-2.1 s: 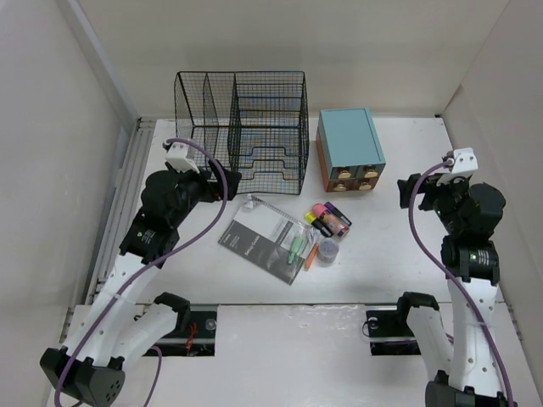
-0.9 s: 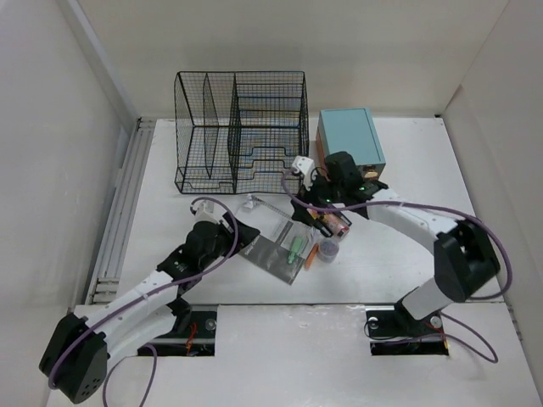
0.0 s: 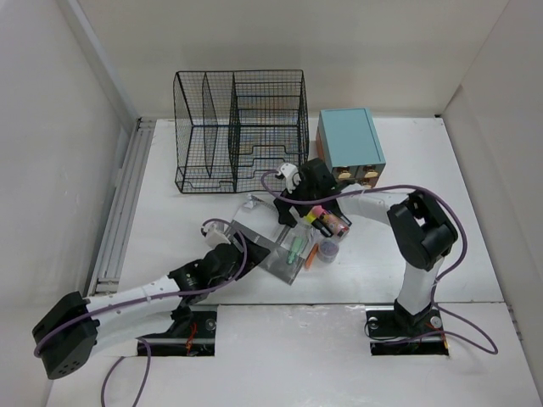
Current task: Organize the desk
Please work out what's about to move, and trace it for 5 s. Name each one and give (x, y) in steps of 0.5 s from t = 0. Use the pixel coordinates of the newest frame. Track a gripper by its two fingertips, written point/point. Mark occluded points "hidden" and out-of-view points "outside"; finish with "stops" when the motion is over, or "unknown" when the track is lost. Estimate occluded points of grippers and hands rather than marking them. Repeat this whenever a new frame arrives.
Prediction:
grey booklet in plastic sleeve: (268, 239) (269, 239) (271, 238) (269, 248) (273, 247) (276, 240) (276, 239) (278, 233) (279, 222) (237, 176) (176, 114)
green highlighter: (294, 249) (295, 249) (299, 247) (292, 276) (288, 299) stops
robot's left gripper: (254, 261)/(268, 250) (257, 264)/(271, 252) (263, 266)/(276, 253) (251, 274)/(264, 260) (254, 273)/(267, 259) (264, 259)/(267, 257) (264, 252)/(271, 248) (267, 256)/(269, 255) (265, 245)/(268, 245) (253, 213)/(257, 213) (207, 134)/(212, 133)
robot's right gripper: (279, 221)/(293, 203) (276, 234)/(287, 218) (284, 221)/(285, 220) (279, 231)/(279, 230) (284, 229)/(284, 228) (290, 224)/(290, 223) (292, 222)/(291, 221) (298, 228)/(297, 227) (303, 221)/(302, 220) (310, 200)/(310, 198) (318, 150)/(339, 120)

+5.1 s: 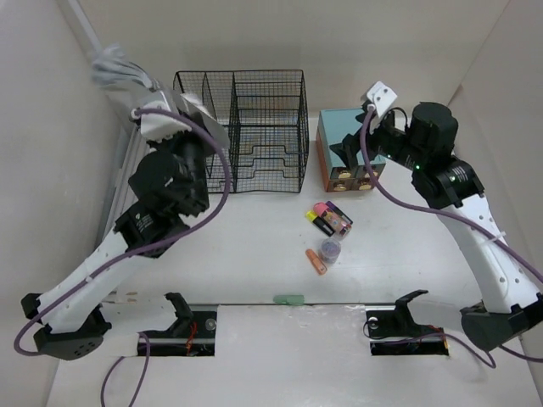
grey booklet in plastic sleeve: (161, 100) (132, 48) (203, 69) (214, 85) (218, 87) (218, 95) (218, 108) (218, 115) stops
robot's left gripper: (193, 114)/(198, 112) (171, 63)/(176, 61) (202, 87)/(206, 87) (223, 101)/(227, 101) (220, 82)/(225, 82) (212, 102)/(216, 102) (218, 122)/(222, 122) (216, 123)/(220, 123) (217, 123)/(220, 122) (214, 119)/(218, 119) (213, 127)/(217, 126)
robot's right gripper: (331, 143)/(355, 117) (348, 163)/(372, 143) (345, 168)/(368, 149) (345, 168)/(367, 148) (344, 169)/(366, 148) (344, 171)/(365, 151) (344, 171)/(365, 151) (343, 173)/(364, 152) (342, 174)/(362, 153) (341, 177)/(360, 155) (340, 178)/(359, 156)

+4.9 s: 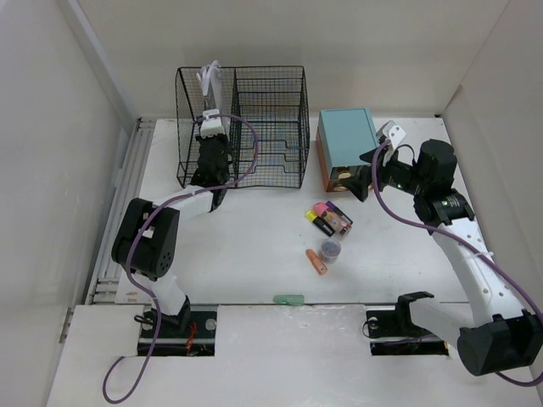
grey booklet in plastic sleeve: (216, 116) (216, 116) (216, 115) (216, 115) (215, 114) (215, 113) (215, 112) (216, 102) (214, 91) (217, 97) (217, 106)
robot's left gripper: (214, 127)/(217, 126) (213, 126)/(216, 126) (213, 125)/(217, 125) (214, 124)/(217, 124) (212, 122)/(215, 122) (213, 119)/(217, 119) (214, 121)/(218, 120) (215, 115)/(219, 114) (208, 105)/(212, 105) (213, 108)/(217, 108) (199, 104)/(220, 101)

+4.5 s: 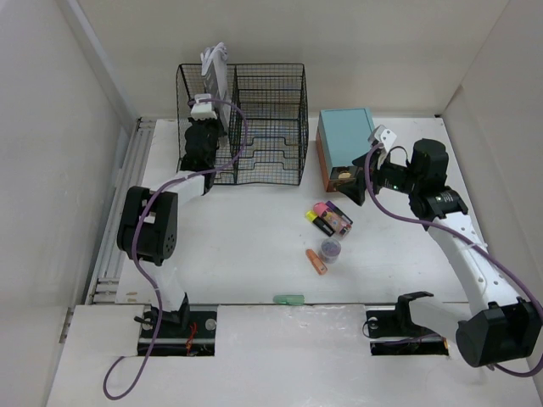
grey booklet in plastic sleeve: (217, 97) (217, 105) (216, 114) (216, 121) stops
robot's left gripper: (213, 108)/(217, 108) (198, 104)/(220, 101) (188, 95)/(215, 90) (186, 89)/(199, 85) (271, 197)/(289, 198) (281, 206)/(299, 211) (280, 209)/(298, 214) (277, 212)/(295, 217) (274, 213)/(292, 218) stops
robot's right gripper: (336, 185)/(351, 162) (335, 185)/(351, 162) (335, 186)/(350, 162) (367, 158)/(369, 157) (364, 167)/(383, 167) (362, 177)/(376, 180) (362, 170)/(378, 174) (365, 171)/(375, 173) (367, 185)/(377, 186) (360, 206)/(378, 208) (341, 209)/(353, 204)

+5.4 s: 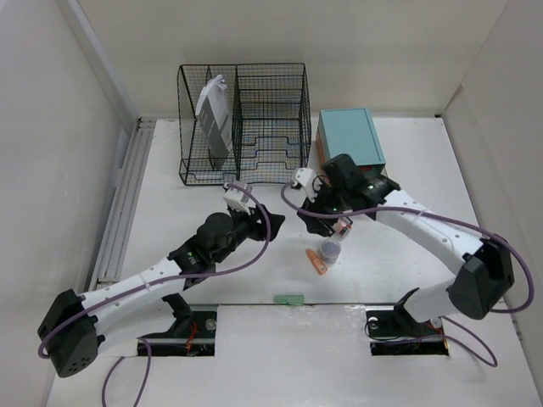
clear jar of paper clips: (329, 250) (330, 250) (331, 251) (331, 251) hidden hidden hidden hidden hidden (374, 185) hidden
robot's left gripper: (266, 210)/(283, 216) (262, 214)/(279, 220) (260, 216)/(277, 222) (258, 216)/(276, 222) stops
robot's right gripper: (310, 229)/(319, 208) (327, 250)/(331, 226) (330, 262)/(330, 237) (331, 260)/(331, 244) (326, 241)/(328, 222) (362, 179)/(377, 164) (370, 175)/(386, 162) (367, 181)/(381, 169) (367, 187)/(381, 174) (362, 188)/(381, 171) (374, 182)/(374, 182)

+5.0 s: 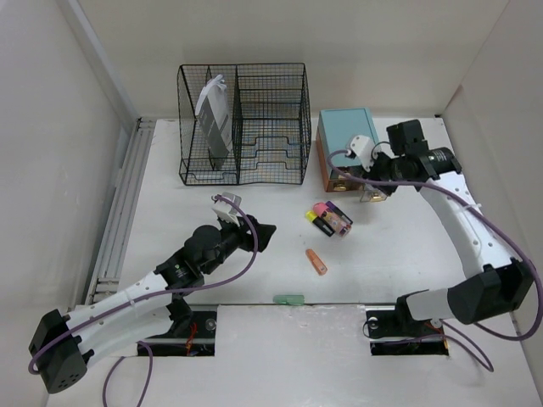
robot's left gripper: (257, 220)/(274, 226) (258, 220)/(273, 225) (262, 221)/(277, 225) (316, 211)/(319, 211) (339, 191)/(348, 187) (346, 180)/(356, 175) (339, 183)/(349, 176) (340, 182)/(349, 175) (341, 181)/(349, 173) (342, 177)/(346, 169) (342, 175)/(344, 170)
robot's right gripper: (374, 185)/(374, 185) (375, 202)/(375, 202) (376, 180)/(376, 180) (372, 170)/(399, 151) (385, 156)/(386, 155) (384, 159)/(384, 159) (384, 159)/(385, 158) (383, 160)/(384, 160) stops

